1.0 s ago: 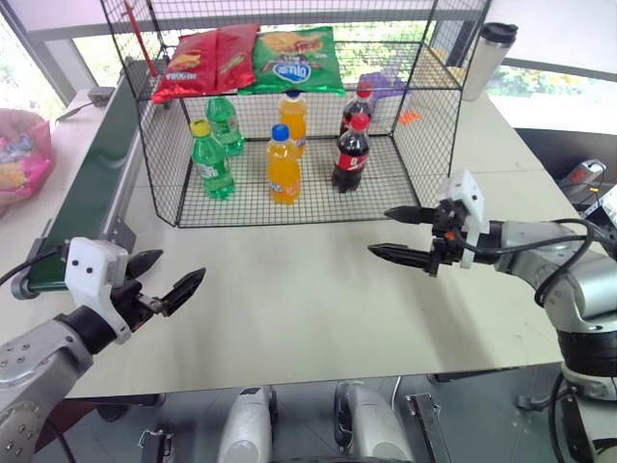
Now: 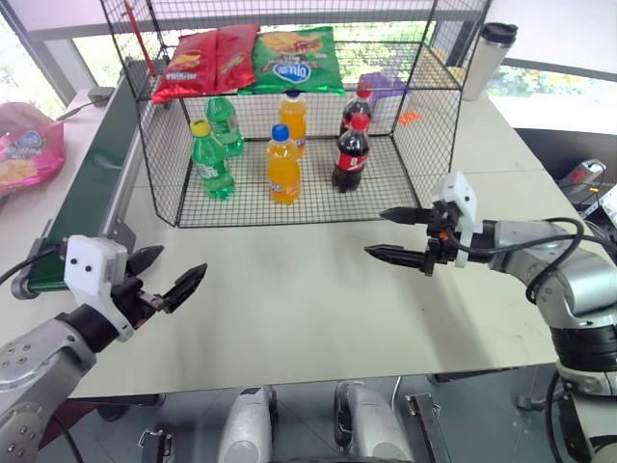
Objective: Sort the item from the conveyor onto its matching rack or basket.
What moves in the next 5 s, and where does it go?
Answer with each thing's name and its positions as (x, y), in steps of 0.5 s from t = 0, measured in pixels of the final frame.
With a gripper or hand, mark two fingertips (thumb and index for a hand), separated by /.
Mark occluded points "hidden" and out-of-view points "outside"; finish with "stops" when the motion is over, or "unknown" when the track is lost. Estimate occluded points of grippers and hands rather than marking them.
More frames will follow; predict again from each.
pink chip bag: (22, 157) (24, 155) (61, 121) (115, 85) (114, 115) (94, 147) (75, 187) (70, 207) (66, 208) (60, 184) (76, 161)
left gripper: (164, 246)/(207, 263) (167, 241)/(210, 258) (165, 240)/(209, 256) (150, 242)/(199, 255) (107, 238)/(153, 249) (16, 195)/(2, 231) (33, 207)/(15, 237) (42, 205)/(39, 234) (29, 224)/(31, 233) (31, 197)/(34, 203) (40, 144)/(45, 151)
right gripper: (379, 214)/(363, 249) (378, 215)/(362, 249) (375, 213)/(359, 247) (371, 209)/(355, 241) (354, 195)/(336, 227) (290, 155)/(271, 191) (303, 160)/(284, 197) (310, 157)/(290, 192) (313, 157)/(292, 192) (324, 156)/(303, 188) (320, 154)/(303, 182)
hand on the right: (21, 133)/(51, 128) (23, 130)/(51, 126) (58, 97)/(76, 92) (75, 80)/(86, 69) (10, 132)/(26, 118) outside outside outside outside outside outside

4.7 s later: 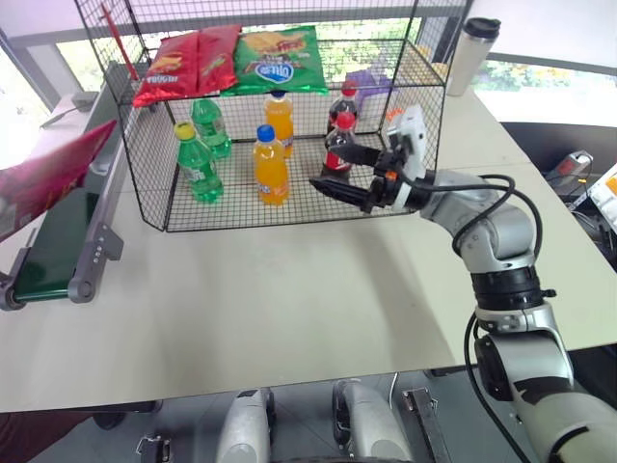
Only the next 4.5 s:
pink chip bag: (41, 181) (99, 147) (156, 113) (191, 101) (226, 106) (264, 112) (427, 48) (413, 32) (384, 36) (370, 44)
left gripper: (9, 183)/(13, 191) (61, 117)/(66, 124) (114, 52)/(119, 57) (143, 31)/(149, 36) (155, 28)/(169, 40) (134, 0)/(168, 34) (187, 93)/(225, 123) (209, 132)/(249, 153) (217, 145)/(259, 164) (220, 153)/(261, 172)
right gripper: (329, 149)/(308, 180) (313, 157)/(299, 183) (298, 165)/(290, 185) (281, 145)/(269, 158) (282, 132)/(273, 139) (305, 137)/(300, 141) (447, 55)/(443, 58) (425, 28)/(422, 35) (394, 33)/(391, 41) (384, 25)/(375, 51)

